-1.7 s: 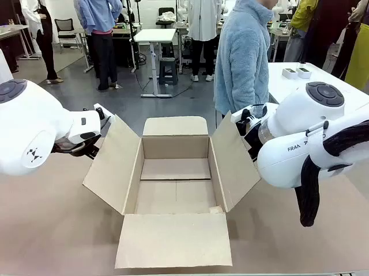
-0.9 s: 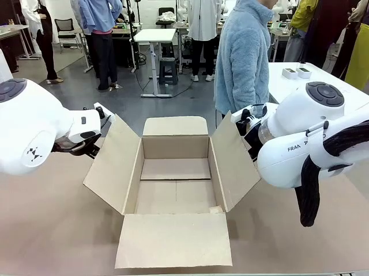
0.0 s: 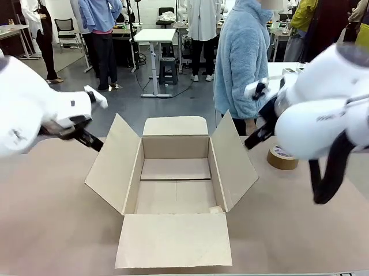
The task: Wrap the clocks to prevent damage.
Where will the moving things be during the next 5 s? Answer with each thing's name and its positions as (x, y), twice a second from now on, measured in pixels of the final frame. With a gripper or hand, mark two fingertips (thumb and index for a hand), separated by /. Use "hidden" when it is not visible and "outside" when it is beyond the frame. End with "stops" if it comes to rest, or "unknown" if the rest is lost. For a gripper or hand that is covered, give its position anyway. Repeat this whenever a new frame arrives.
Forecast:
small white clock: (290, 74) hidden hidden hidden hidden hidden (322, 85) (321, 88) (321, 88) (321, 88) hidden
hand on the left: (256, 133)/(253, 138) (254, 133)/(252, 137) (253, 132)/(250, 137) (253, 132)/(251, 137) (256, 133)/(254, 138) (259, 134)/(257, 139) (261, 135)/(259, 140) (263, 135)/(260, 139) (264, 133)/(261, 138) (260, 130)/(257, 136) (258, 130)/(256, 135)
hand on the right: outside outside outside outside outside outside (315, 83)/(330, 82) (312, 78)/(324, 78) (304, 68)/(313, 67) (299, 72)/(310, 69) outside
robot's left gripper: (106, 154)/(86, 142) (89, 99)/(66, 82) (98, 94)/(76, 77) (101, 91)/(80, 76) (97, 67)/(87, 57) (67, 86)/(66, 76) (51, 85)/(48, 75) (58, 86)/(55, 80) (53, 90)/(52, 86) (50, 92)/(50, 92) (48, 93)/(48, 93)
robot's right gripper: (267, 135)/(246, 147) (270, 83)/(245, 104) (255, 82)/(230, 103) (255, 71)/(231, 91) (253, 63)/(239, 76) (288, 79)/(279, 83) (305, 75)/(294, 78) (297, 78)/(291, 80) (297, 80)/(293, 82) (295, 87)/(295, 87) (297, 89)/(297, 89)

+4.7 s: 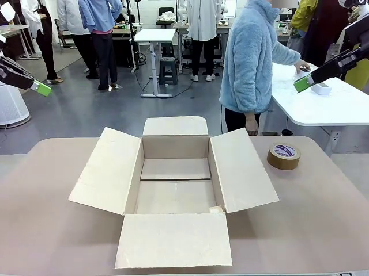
small white clock: (303, 73) hidden hidden hidden hidden hidden hidden (310, 87) stops
hand on the left: (258, 129)/(255, 135) (259, 130)/(256, 136) (259, 132)/(257, 136) outside outside outside outside outside outside outside (309, 78)/(316, 76)
hand on the right: (299, 73)/(308, 70) outside outside outside outside outside outside outside (272, 72)/(274, 71) outside outside
robot's left gripper: (49, 93)/(49, 92) (49, 92)/(49, 92) (88, 108)/(88, 108) (92, 147)/(92, 147) (92, 143)/(92, 143) (105, 160)/(104, 159) (104, 172)/(104, 172) (108, 183)/(108, 183) stops
robot's right gripper: (296, 89)/(296, 89) (295, 90)/(295, 90) (246, 121)/(246, 121) (242, 143)/(242, 143) (244, 145)/(244, 145) (248, 163)/(247, 163) (247, 172)/(247, 172) (243, 185)/(243, 185) stops

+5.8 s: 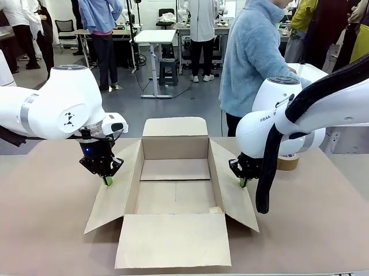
hand on the right: (291, 72)/(296, 73) (298, 72)/(304, 74) outside outside outside (307, 66)/(312, 66) (295, 66)/(299, 64) (286, 74)/(290, 73) (285, 76)/(291, 75) (293, 79)/(301, 78) outside

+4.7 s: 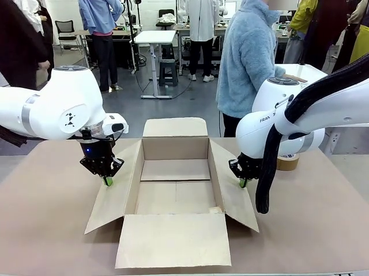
hand on the left: outside outside (318, 76)/(323, 76) (315, 71)/(318, 72) (306, 74)/(308, 78) (300, 77)/(303, 81) (298, 78)/(300, 81) (298, 78)/(300, 81) (298, 78)/(300, 81) outside outside
hand on the right: (298, 81)/(307, 81) outside outside outside outside outside (283, 75)/(287, 75) (285, 75)/(291, 75) (287, 73)/(296, 71) (297, 72)/(306, 70) (300, 78)/(309, 78)

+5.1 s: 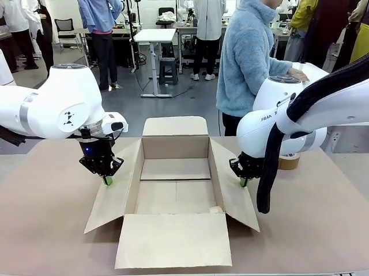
bubble wrap: (304, 84) hidden hidden hidden hidden hidden hidden hidden hidden (266, 90) (232, 101)
hand on the left: outside outside outside outside outside outside outside outside outside (253, 84)/(259, 91) (220, 91)/(216, 101)
hand on the right: (300, 79)/(309, 80) outside outside outside outside outside outside outside (269, 78)/(277, 75) (252, 82)/(262, 81) (234, 91)/(244, 97)

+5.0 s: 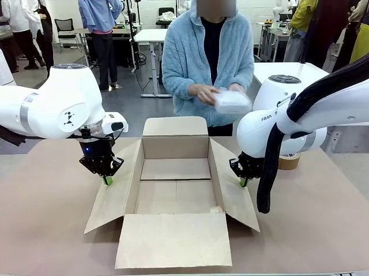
bubble wrap: (232, 101) (214, 95) (191, 97) (178, 132) (174, 173) (174, 179) stops
hand on the left: (220, 91)/(216, 101) (205, 86)/(197, 95) (180, 88)/(171, 97) (165, 117)/(153, 129) (164, 159)/(152, 171) (160, 117)/(153, 122) (135, 136)/(133, 140) outside outside (142, 135)/(140, 139) (143, 135)/(141, 139)
hand on the right: (234, 91)/(244, 97) (223, 86)/(232, 95) (204, 88)/(213, 98) (187, 113)/(202, 128) (182, 152)/(197, 170) (195, 110)/(202, 118) outside outside outside outside outside
robot's left gripper: (109, 184)/(109, 183) (109, 184)/(109, 183) (109, 184)/(109, 183) (109, 184)/(109, 183) (109, 184)/(109, 183) (109, 184)/(109, 183) (109, 184)/(109, 183) (109, 184)/(109, 183) (109, 184)/(109, 183) (106, 171)/(106, 171) (71, 152)/(71, 152)
robot's right gripper: (243, 184)/(243, 184) (243, 184)/(243, 184) (243, 184)/(243, 184) (243, 184)/(243, 184) (243, 184)/(243, 184) (243, 184)/(243, 184) (243, 184)/(243, 184) (243, 184)/(243, 184) (243, 184)/(243, 184) (248, 176)/(247, 176) (283, 156)/(283, 156)

